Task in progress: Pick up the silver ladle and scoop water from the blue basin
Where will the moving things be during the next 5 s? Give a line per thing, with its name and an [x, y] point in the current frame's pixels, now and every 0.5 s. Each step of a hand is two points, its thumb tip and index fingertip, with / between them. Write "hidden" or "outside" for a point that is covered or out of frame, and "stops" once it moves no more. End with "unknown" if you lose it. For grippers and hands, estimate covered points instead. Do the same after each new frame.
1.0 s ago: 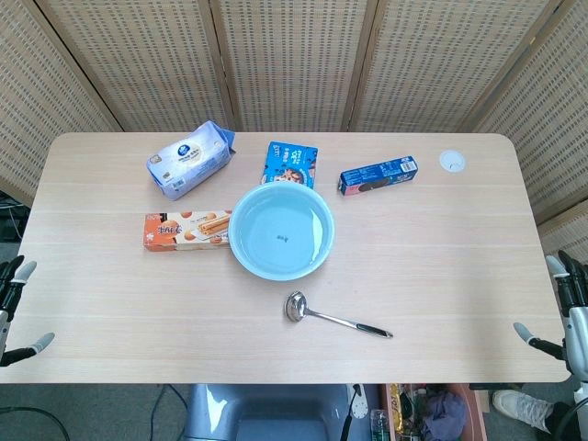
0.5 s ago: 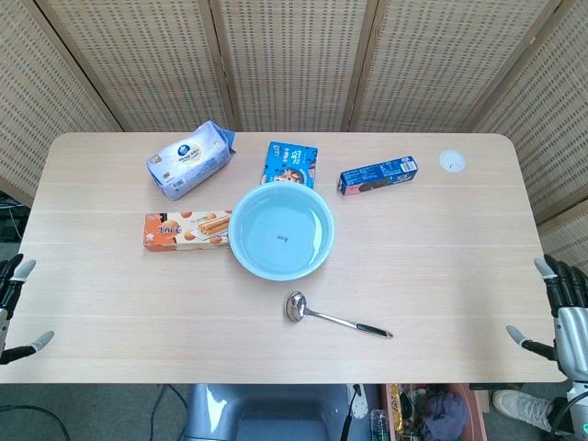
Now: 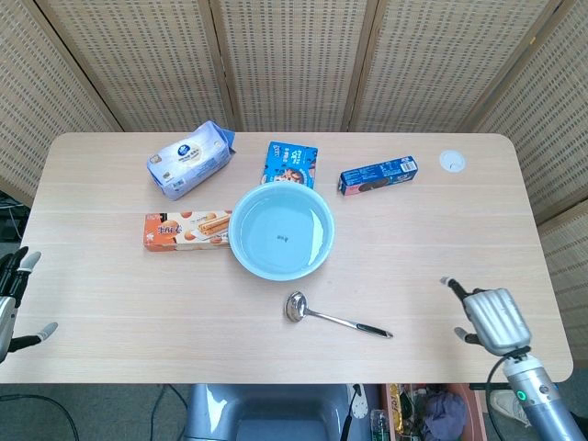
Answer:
silver ladle: [333, 318] [333, 318] [333, 318] [334, 316] [334, 311] [334, 311] [334, 311] [334, 311] [334, 311] [341, 309] [347, 302]
left robot hand: [57, 324]/[40, 253] [61, 318]/[46, 247] [62, 318]/[47, 247] [62, 317]/[48, 247] [64, 318]/[51, 248] [65, 318]/[52, 248] [68, 319]/[56, 249] stops
right robot hand: [456, 330]/[442, 279] [390, 337]/[376, 306] [367, 338]/[351, 310] [367, 329]/[354, 302] [370, 321]/[359, 294] [366, 321]/[356, 297] [363, 321]/[356, 298] [363, 320]/[356, 300] [361, 318]/[355, 302] [367, 314]/[362, 300] [373, 304]/[369, 294]

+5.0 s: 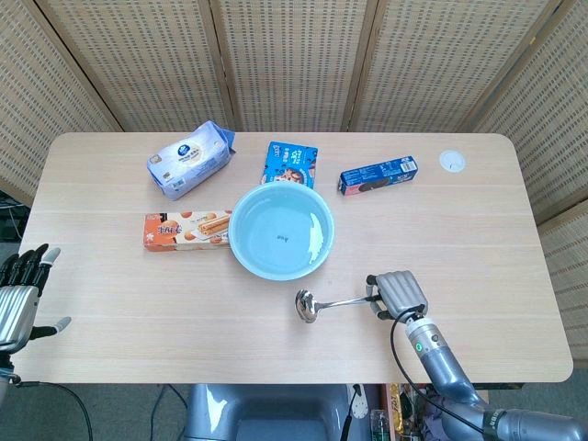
silver ladle: [347, 302] [335, 279] [317, 233] [313, 213] [312, 209] [306, 216] [304, 226] [301, 237] [303, 227] [305, 219] [309, 209]
left robot hand: [71, 318]/[61, 248] [70, 315]/[59, 245] [72, 311]/[61, 242] [72, 306]/[59, 238] [72, 304]/[58, 236] [70, 303]/[56, 235] stops
right robot hand: [373, 304]/[369, 294] [360, 277]/[355, 268] [339, 228]/[332, 218] [328, 210]/[320, 202] [327, 205]/[318, 199] [322, 209]/[314, 205] [320, 219]/[311, 215] [319, 228]/[309, 224] [320, 221]/[311, 216] [321, 212]/[313, 207] [324, 205]/[316, 198]

